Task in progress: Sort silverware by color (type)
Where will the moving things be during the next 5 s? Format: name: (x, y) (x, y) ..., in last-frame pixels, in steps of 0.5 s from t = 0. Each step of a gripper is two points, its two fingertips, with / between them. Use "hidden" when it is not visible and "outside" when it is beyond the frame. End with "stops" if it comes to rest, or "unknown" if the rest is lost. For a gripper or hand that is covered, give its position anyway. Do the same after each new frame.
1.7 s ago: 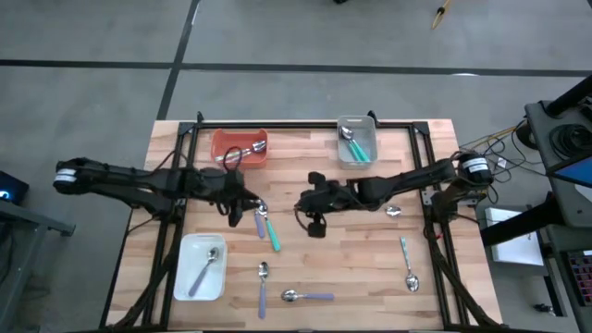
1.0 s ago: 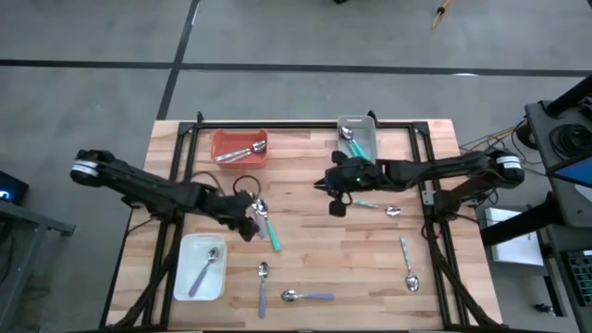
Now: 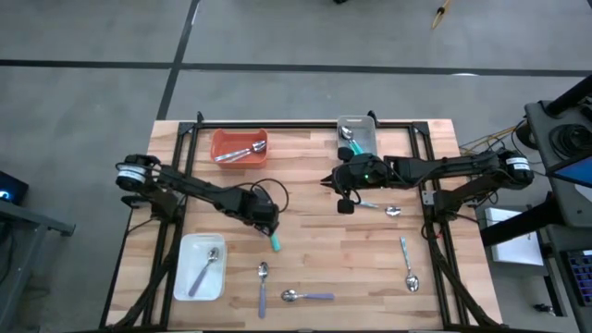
purple-handled spoon: (257, 216) (254, 215) (251, 215) (250, 215) (249, 212) (244, 220) (219, 244) (181, 268) (184, 258) (186, 260) (189, 263)
robot's left gripper: (256, 217)/(262, 220) (246, 215)/(251, 219) (246, 212)/(251, 216) (247, 212)/(250, 215) (249, 210)/(250, 211) (248, 209)/(249, 209) (225, 242)/(226, 243) (175, 268)/(176, 270) (180, 256)/(182, 257) (182, 256)/(183, 257) (178, 260)/(180, 261)

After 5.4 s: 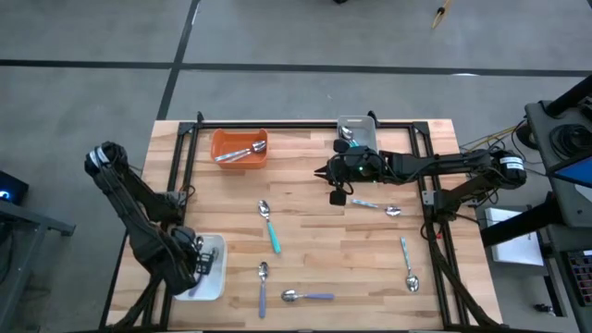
robot's left gripper: (190, 264)/(191, 264) (197, 269)/(198, 270) (200, 267)/(201, 268) (199, 263)/(205, 267) (254, 220)/(255, 225) (256, 180)/(257, 185) (269, 159)/(270, 164) (267, 146)/(269, 151) (265, 135)/(267, 140) stops
robot's right gripper: (315, 174)/(315, 172) (315, 174)/(315, 172) (315, 174)/(315, 172) (315, 174)/(315, 172) (317, 192)/(318, 191) (321, 217)/(321, 216) (340, 213)/(341, 212) (365, 201)/(366, 200) (358, 190)/(361, 189) (348, 200)/(349, 199) (343, 221)/(343, 221)

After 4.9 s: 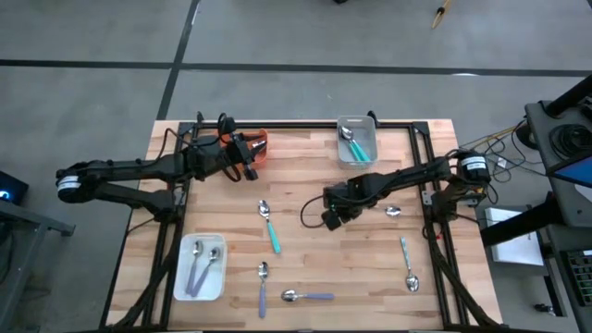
robot's left gripper: (264, 136)/(267, 141) (265, 136)/(267, 141) (265, 136)/(267, 141) (265, 136)/(267, 141) (265, 136)/(267, 141) (265, 136)/(267, 141) (265, 136)/(267, 141) (290, 157)/(290, 162) (315, 165)/(316, 169) (320, 169)/(321, 173) (321, 173)/(322, 177)
robot's right gripper: (341, 218)/(342, 218) (375, 220)/(376, 219) (390, 221)/(391, 220) (387, 206)/(387, 205) (369, 189)/(370, 189) (357, 200)/(358, 200) (361, 210)/(361, 209) (364, 180)/(364, 179) (391, 194)/(392, 193) (391, 203)/(392, 203) (365, 210)/(366, 210)

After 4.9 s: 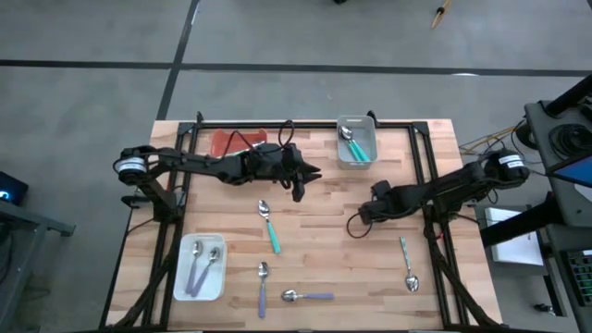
spoon with pale blue patterned handle: (378, 203) (369, 200) (365, 198) stops
robot's left gripper: (320, 172)/(321, 176) (319, 179)/(320, 183) (325, 181)/(326, 185) (350, 185)/(351, 189) (358, 190)/(360, 194) (362, 189)/(364, 196) (356, 193)/(359, 204) (353, 195)/(356, 206) (346, 198)/(347, 204) (342, 197)/(344, 204) (347, 194)/(349, 203)
robot's right gripper: (377, 207)/(378, 207) (343, 209)/(343, 209) (348, 192)/(348, 191) (358, 184)/(358, 183) (365, 179)/(365, 178) stops

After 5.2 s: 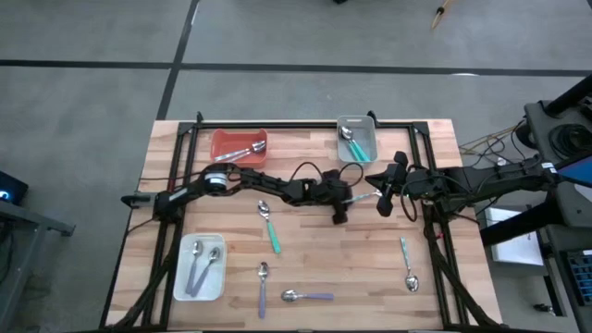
spoon with pale blue patterned handle: (364, 197) (362, 195) (357, 192) (352, 190) (346, 191) (347, 191) (329, 180) (311, 169) (286, 156) (246, 135) (237, 134)
robot's left gripper: (351, 192)/(353, 201) (359, 190)/(361, 199) (342, 194)/(342, 197) (326, 193)/(326, 195) (323, 193)/(323, 196) (342, 189)/(342, 194) (340, 192)/(340, 193) (320, 184)/(320, 184) (278, 151)/(278, 151) (236, 134)/(236, 134) (233, 134)/(233, 135)
robot's right gripper: (365, 180)/(365, 179) (365, 180)/(365, 179) (365, 180)/(365, 179) (365, 180)/(365, 179) (365, 180)/(365, 179) (365, 180)/(365, 179) (365, 180)/(365, 179) (365, 180)/(366, 180) (356, 172)/(356, 171) (337, 145)/(338, 144) (333, 127)/(333, 127)

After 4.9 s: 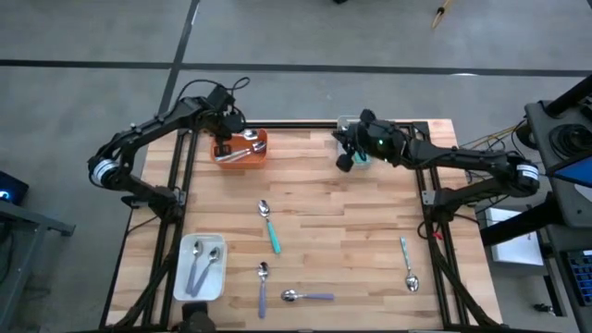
spoon with pale blue patterned handle: (236, 134) (240, 134) (240, 141) (241, 150) (240, 152) (240, 152) (240, 152) (240, 152) (240, 152) hidden (240, 152)
robot's left gripper: (231, 136)/(231, 136) (234, 135)/(234, 136) (235, 145)/(235, 145) (240, 148)/(241, 149) (241, 150)/(241, 151) (243, 143)/(245, 146) (264, 128)/(265, 132) (277, 144)/(278, 149) (286, 158)/(286, 163) (281, 180)/(281, 185) (264, 215)/(266, 218)
robot's right gripper: (332, 134)/(332, 133) (333, 103)/(333, 102) (328, 88)/(328, 87) (327, 89)/(328, 88) (328, 90)/(328, 89) (323, 93)/(324, 92) (315, 131)/(316, 131) (335, 186)/(336, 185) (356, 219)/(357, 218) (359, 228)/(360, 228) (356, 222)/(356, 221)

